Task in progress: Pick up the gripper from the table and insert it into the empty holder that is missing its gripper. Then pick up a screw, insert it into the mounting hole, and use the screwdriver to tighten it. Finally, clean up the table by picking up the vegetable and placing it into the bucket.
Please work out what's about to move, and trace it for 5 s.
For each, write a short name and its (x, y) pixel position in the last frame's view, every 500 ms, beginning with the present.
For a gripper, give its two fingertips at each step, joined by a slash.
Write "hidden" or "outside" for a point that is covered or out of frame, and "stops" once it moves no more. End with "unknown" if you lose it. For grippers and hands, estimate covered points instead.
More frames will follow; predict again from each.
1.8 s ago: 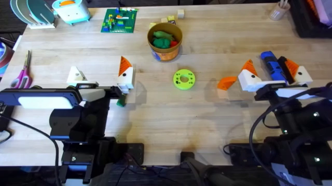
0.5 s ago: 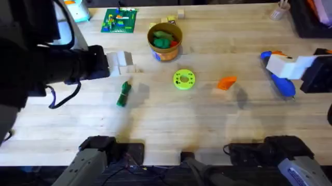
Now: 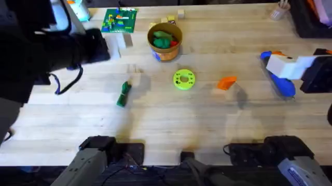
left gripper: (118, 37)/(128, 41) (109, 5)/(122, 10) (108, 22)/(135, 29) (108, 39)/(149, 47) (112, 56)/(159, 64) (119, 65)/(163, 75) (120, 65)/(163, 75) (120, 65)/(163, 75) (127, 65)/(169, 82) (134, 68)/(174, 90) (140, 70)/(177, 96)
right gripper: (272, 52)/(317, 50) (272, 52)/(317, 50) (272, 52)/(317, 50) (272, 52)/(317, 50) (272, 52)/(317, 50) (272, 52)/(317, 50) (272, 52)/(317, 50) (271, 52)/(317, 50) (248, 70)/(277, 62) (232, 82)/(252, 70) (222, 89)/(236, 76)

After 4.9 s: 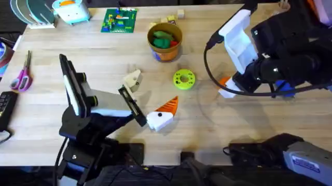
orange gripper finger: (227, 83) (227, 82) (227, 82) (209, 71) (179, 61) (156, 75) (151, 75) (147, 75) (143, 76) (139, 76) (140, 77)
left gripper: (140, 70)/(177, 96) (140, 70)/(177, 96) (140, 70)/(177, 96) (140, 70)/(177, 96) (140, 70)/(177, 96) (140, 70)/(177, 96) (138, 70)/(177, 94) (137, 69)/(175, 92) (135, 69)/(174, 90) stops
right gripper: (222, 90)/(236, 75) (224, 87)/(234, 77) (226, 85)/(233, 78) (210, 72)/(213, 71) (182, 59)/(184, 63) (162, 72)/(165, 76) (158, 71)/(162, 75) (152, 70)/(157, 75) (146, 70)/(151, 75) (140, 71)/(145, 76) (140, 70)/(148, 78)

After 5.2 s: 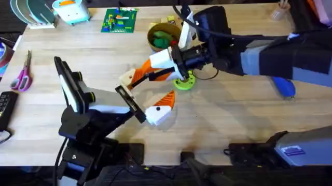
left gripper: (135, 69)/(174, 90) (155, 71)/(175, 91) stops
right gripper: (140, 70)/(149, 79) (142, 68)/(153, 78) (154, 46)/(163, 59) (177, 61)/(182, 57) (175, 81)/(180, 76) (175, 85)/(179, 80) (176, 84)/(179, 80) (177, 83)/(179, 81) (180, 80)/(182, 79) (183, 72)/(185, 70) (176, 40)/(178, 39)

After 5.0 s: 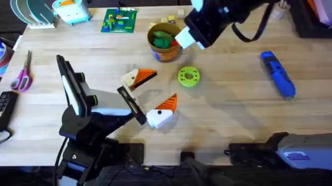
orange gripper finger: (144, 78) (149, 81) (150, 82) (150, 82) (150, 82) (150, 82) (154, 87) (159, 95) stops
small black screw: hidden hidden hidden hidden hidden hidden (143, 87) (147, 96) stops
left gripper: (157, 73)/(176, 94) (164, 79)/(181, 104) (165, 80)/(181, 106) (165, 80)/(182, 106) (165, 80)/(182, 106) (165, 80)/(182, 106) (168, 85)/(178, 101) (173, 91)/(173, 93) stops
right gripper: (176, 40)/(178, 39) (140, 77)/(142, 76) (137, 81)/(139, 80) (137, 82)/(140, 81) (138, 83)/(141, 81) (162, 72)/(164, 69) (186, 62)/(188, 59) (205, 58)/(208, 56) (245, 50)/(249, 49) (281, 51)/(289, 49) (272, 64)/(286, 58)

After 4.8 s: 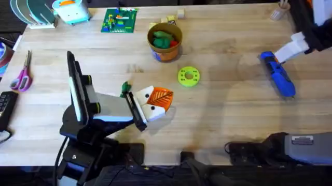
blue electric screwdriver: (279, 74) (279, 74) (279, 74) (279, 74) (279, 74) (283, 66) (296, 51) (320, 31) (299, 21) (223, 13) (177, 23)
right gripper: (275, 63)/(286, 58) (267, 65)/(287, 58) (261, 68)/(288, 59) (261, 69)/(286, 61) (264, 67)/(282, 62) (271, 57)/(287, 54) (286, 40)/(301, 37) (316, 16)/(330, 13) (313, 4)/(328, 3) outside (157, 5)/(162, 0)

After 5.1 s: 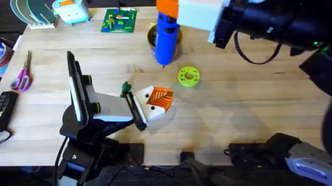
blue electric screwdriver: (168, 25) (142, 39) (136, 43) (134, 44) (135, 42) (136, 44) (134, 47) (132, 46) stops
right gripper: (157, 5)/(162, 0) (126, 30)/(136, 4) (119, 38)/(131, 11) (116, 42)/(129, 14) (118, 40)/(130, 13) (119, 42)/(131, 15) (117, 45)/(129, 18) (116, 43)/(128, 17) (116, 39)/(128, 13) (117, 40)/(129, 14) (117, 41)/(129, 17)

